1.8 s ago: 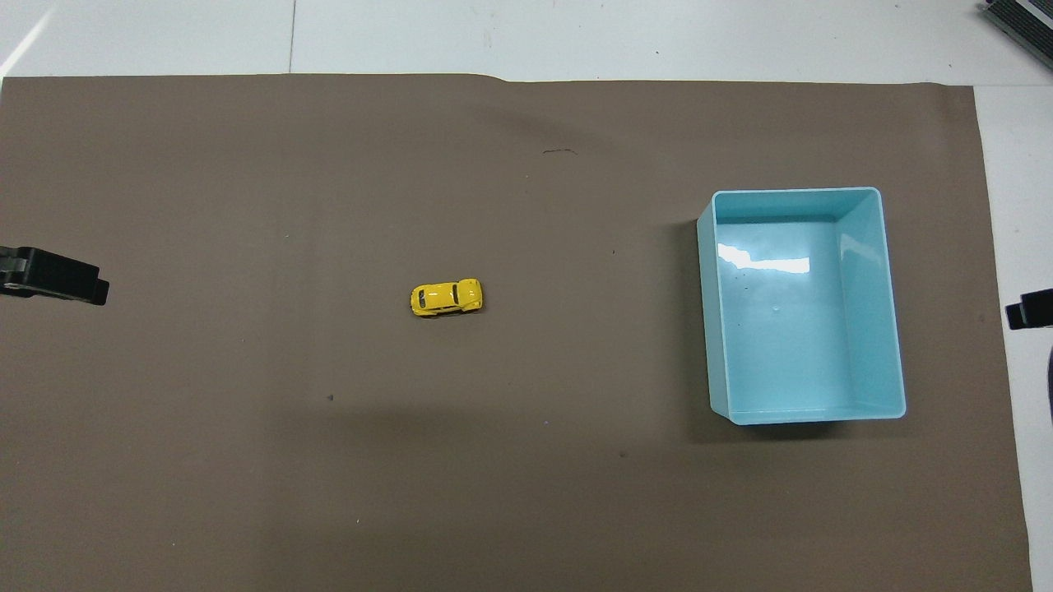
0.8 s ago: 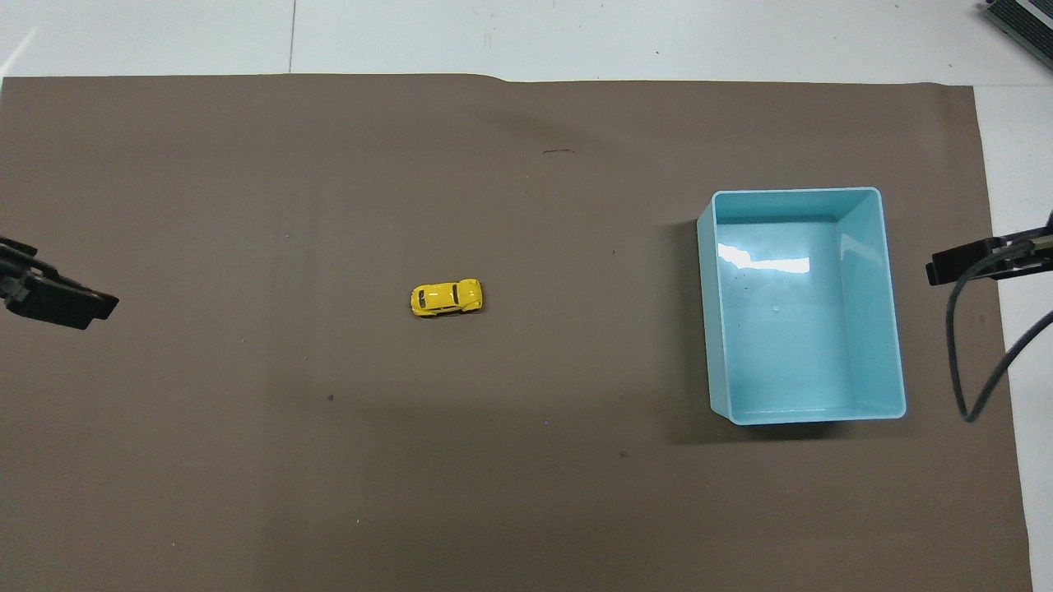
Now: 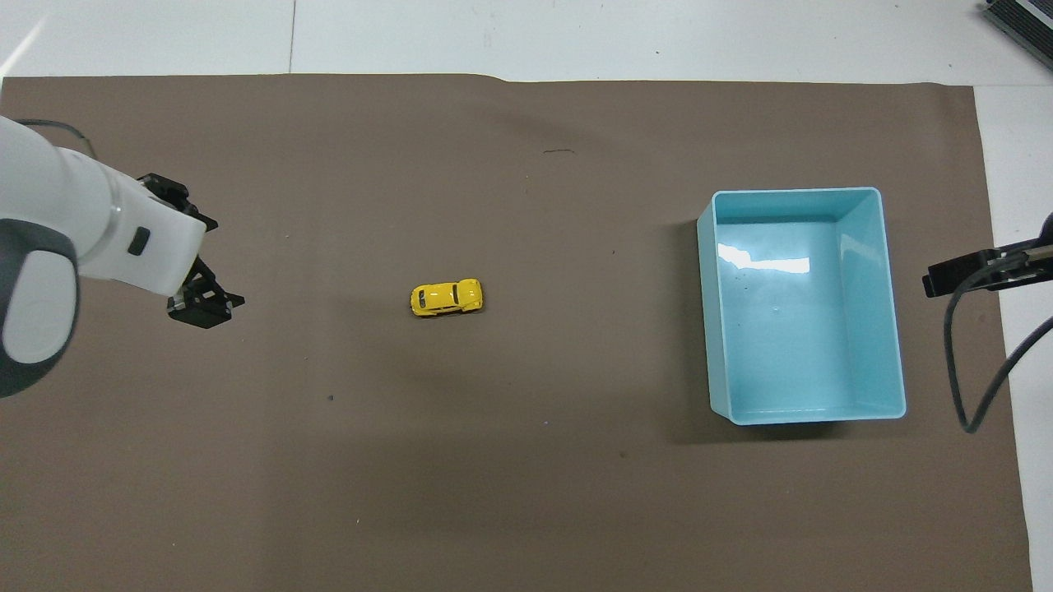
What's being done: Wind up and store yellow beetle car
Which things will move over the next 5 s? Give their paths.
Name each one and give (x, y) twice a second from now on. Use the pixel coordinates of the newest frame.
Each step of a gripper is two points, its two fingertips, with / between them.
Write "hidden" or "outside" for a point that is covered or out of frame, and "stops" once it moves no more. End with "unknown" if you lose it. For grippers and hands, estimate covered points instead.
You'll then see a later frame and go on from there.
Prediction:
yellow beetle toy car: (446, 298) (446, 298) (446, 298) (446, 298) (447, 299) (456, 310) (465, 330) (447, 340) (409, 336) (384, 332) (386, 332)
robot's left gripper: (231, 298)/(207, 228) (346, 296)/(331, 232) (405, 313)/(396, 250) (431, 314)/(421, 254) (452, 326)/(441, 277) (450, 318)/(445, 293) (478, 355)/(475, 329) (448, 356)/(445, 330) (408, 348)/(407, 322) (380, 342)/(380, 316) (373, 343)/(372, 311)
robot's right gripper: (1022, 271)/(933, 285) (1022, 281)/(933, 295) (1024, 288)/(936, 302) (1035, 288)/(948, 305) stops

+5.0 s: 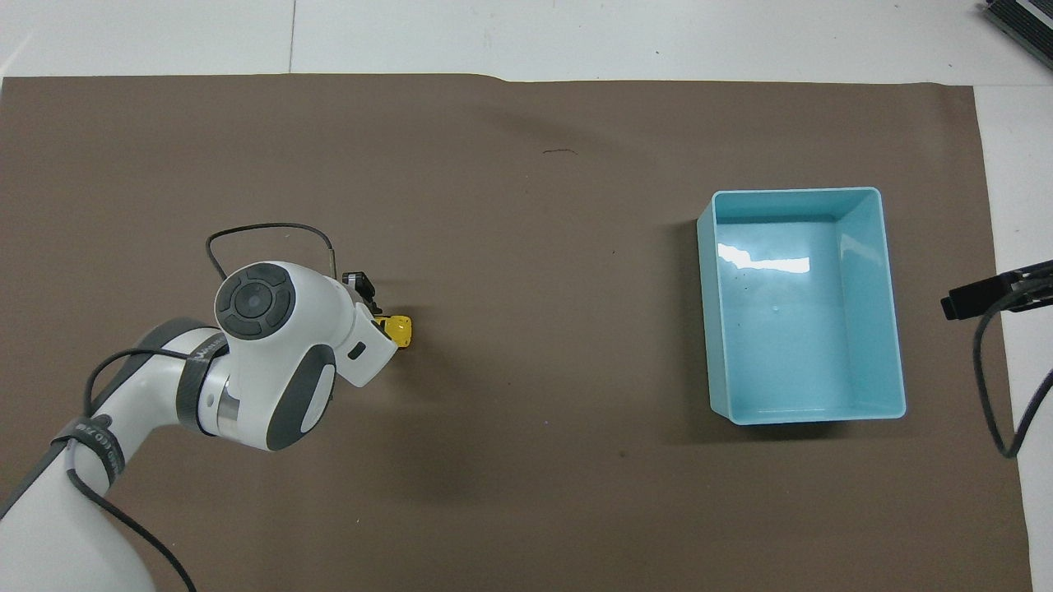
yellow beetle toy car: (377, 332) (517, 334) (623, 336) (664, 337) (670, 337) (670, 337) (670, 337) (670, 337) (670, 337) (672, 334) (718, 295)
robot's left gripper: (373, 342)/(373, 312) (360, 340)/(347, 277) (300, 291)/(251, 243) (222, 257)/(144, 233) (99, 279)/(6, 266) (65, 297)/outside stops
robot's right gripper: (1037, 290)/(953, 308) (1039, 289)/(952, 308) (1014, 297)/(961, 309) (963, 282)/(924, 317) (937, 241)/(906, 319) (766, 228)/(749, 298) (712, 246)/(700, 310) (674, 278)/(667, 337) (658, 308)/(653, 359) (657, 319)/(654, 345) (652, 266)/(645, 295)

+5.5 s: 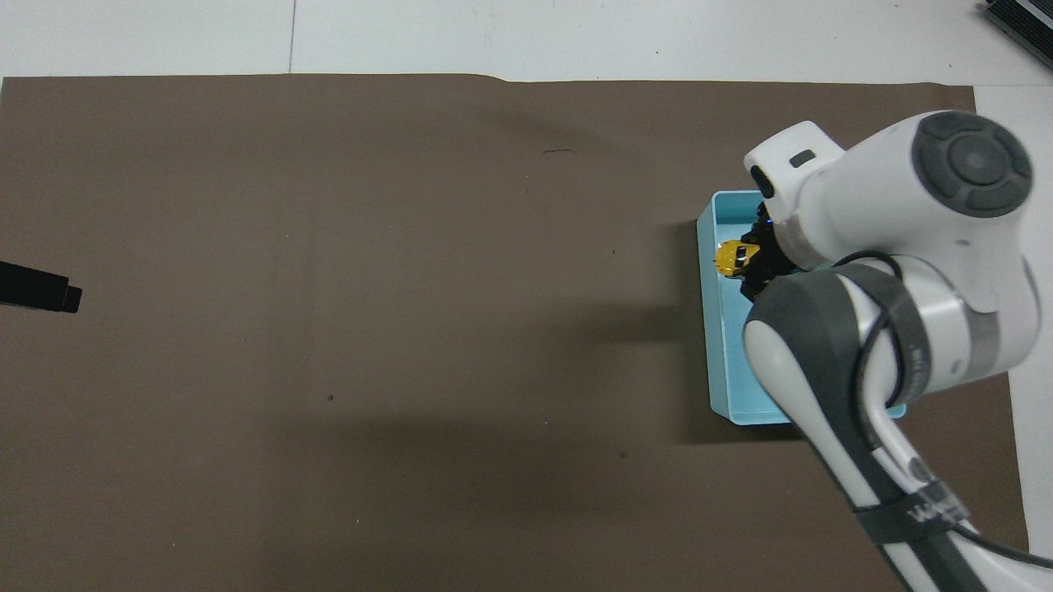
yellow beetle toy car: (760, 260) (840, 297) (796, 323) (784, 331) stops
robot's right gripper: (748, 242)/(740, 273) (828, 280)/(826, 309) (783, 307)/(783, 334) (774, 314)/(774, 340) (778, 291)/(777, 349) (809, 241)/(808, 308) (885, 233)/(859, 306) (935, 281)/(862, 323) (971, 299)/(886, 307) (1005, 282)/(922, 281) (979, 256)/(899, 255)

